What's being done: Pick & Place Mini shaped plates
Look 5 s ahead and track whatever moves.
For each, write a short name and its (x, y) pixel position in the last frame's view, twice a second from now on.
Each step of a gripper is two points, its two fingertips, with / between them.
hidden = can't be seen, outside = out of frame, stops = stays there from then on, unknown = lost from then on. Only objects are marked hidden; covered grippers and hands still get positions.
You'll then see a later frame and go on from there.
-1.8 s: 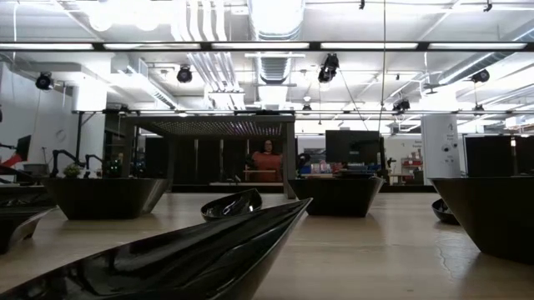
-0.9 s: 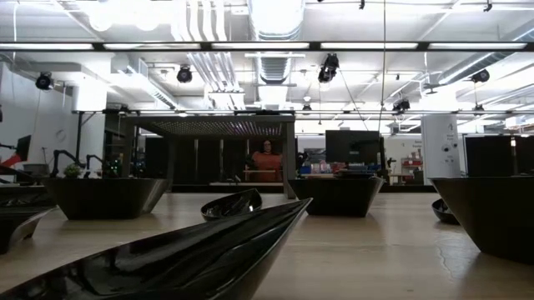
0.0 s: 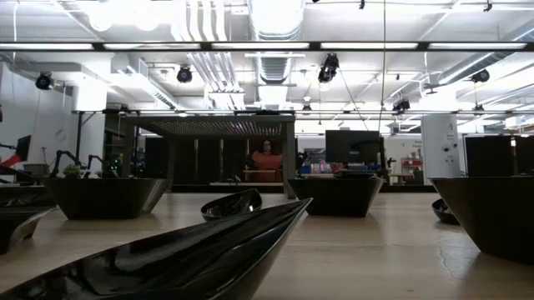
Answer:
small flat black plate: hidden hidden hidden hidden (264, 73) (266, 86) (270, 107) (269, 107) (266, 108) stops
robot's right gripper: outside outside outside (270, 20)/(270, 20) (278, 57)/(278, 57) (275, 96)/(275, 96) (282, 105)/(282, 105) (281, 104)/(282, 104) (279, 107)/(279, 107) (280, 110)/(280, 110) (276, 105)/(282, 110)

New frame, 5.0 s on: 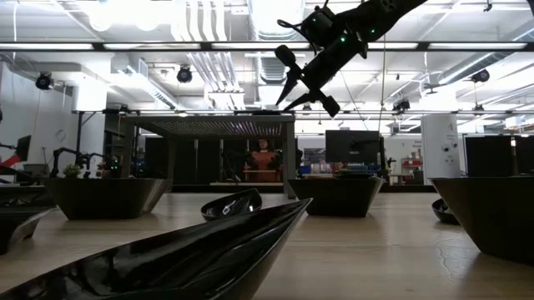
robot's left gripper: outside outside (192, 1)/outside (187, 8)/outside (180, 27)/(181, 10) (145, 81)/(147, 63) (51, 101)/(25, 83) (33, 149)/outside (11, 188)/outside (19, 199)/outside (19, 209)/outside
robot's right gripper: (276, 105)/(282, 110) (270, 81)/(277, 90) (260, 48)/(264, 56) (252, 22)/(255, 30) outside/(258, 3) outside outside (279, 1)/(281, 10) (279, 1)/(281, 11) (276, 8)/(278, 17) (274, 12)/(277, 21)

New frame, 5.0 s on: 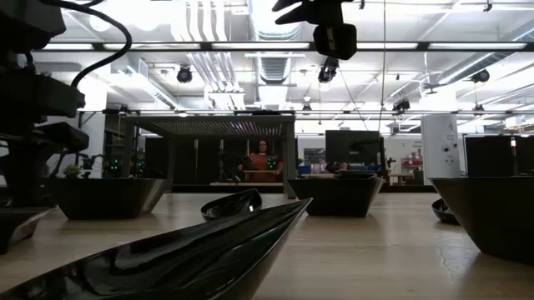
black leaf-shaped mini plate: (18, 200) (18, 200) (26, 193) (68, 149) (131, 85) (162, 94) (194, 103) hidden hidden hidden hidden
robot's left gripper: (19, 209)/outside (3, 212)/outside (10, 191)/(10, 191) (44, 137)/(44, 137) (124, 60)/(124, 60) (173, 67)/(173, 67) (206, 93)/(206, 93) (218, 104)/(218, 104) (226, 115)/(226, 115) (224, 116)/(224, 116) (225, 109)/(225, 110)
robot's right gripper: (274, 12)/(277, 21) (273, 14)/(276, 22) (273, 14)/(276, 22) (273, 13)/(275, 22) (273, 12)/(275, 20) outside/(257, 5) (254, 3)/(257, 11) stops

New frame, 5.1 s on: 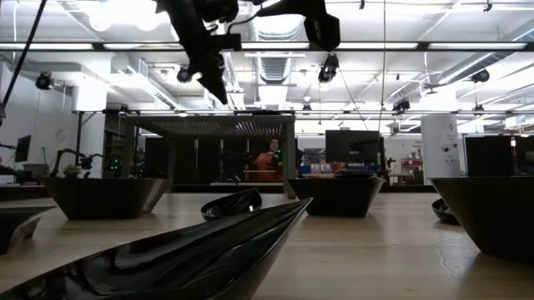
robot's left gripper: (225, 103)/(225, 104) (230, 66)/(229, 65) (224, 27)/(220, 24) (204, 1)/outside (205, 19)/(196, 9) (221, 152)/(212, 152) (233, 171)/(228, 173) (222, 200)/(216, 204) (221, 209)/(215, 214) (226, 213)/(220, 218) (222, 221)/(221, 223)
robot's right gripper: (254, 7)/(257, 14) (261, 4)/(263, 12) outside outside/(309, 4) (314, 9)/(316, 15) (317, 12)/(319, 18) stops

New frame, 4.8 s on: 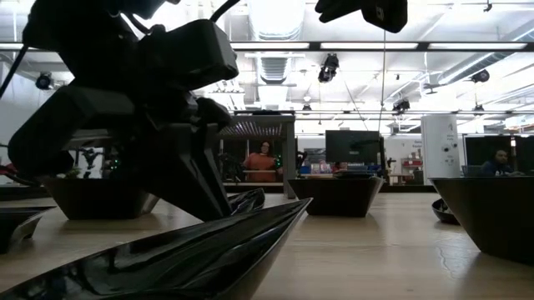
black teardrop mini plate: (236, 205) (230, 204) (227, 190) (221, 131) (205, 52) (208, 49) (218, 74) (226, 92) (224, 88) (216, 70) (219, 104)
robot's left gripper: (226, 216)/(221, 221) (224, 217)/(223, 217) (226, 192)/(225, 192) (211, 121)/(211, 121) (198, 40)/(198, 40) (201, 44)/(201, 44) (213, 72)/(213, 72) (224, 93)/(224, 93) (243, 62)/(243, 62) (209, 67)/(209, 67) (215, 105)/(215, 105)
robot's right gripper: (318, 14)/(321, 21) (318, 14)/(321, 21) (318, 14)/(321, 21) (318, 15)/(321, 21) (316, 17)/(319, 22) (308, 11)/(311, 17) (306, 13)/(310, 19) (306, 14)/(309, 20) (306, 15)/(309, 20) (306, 15)/(309, 20) (303, 12)/(307, 17)

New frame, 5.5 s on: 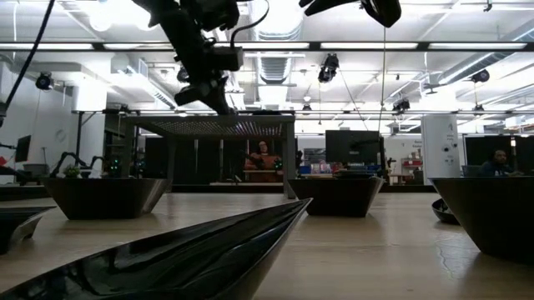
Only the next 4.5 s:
robot's left gripper: (225, 115)/(225, 115) (224, 116)/(224, 117) (231, 89)/(229, 93) (228, 20)/(229, 18) outside outside outside outside outside outside
robot's right gripper: (301, 9)/(305, 14) (301, 10)/(305, 16) (302, 11)/(306, 16) (302, 5)/(305, 12) outside (405, 32)/(413, 53) (439, 152)/(455, 167) (456, 169)/(463, 176) (444, 176)/(447, 179) (454, 189)/(456, 192)

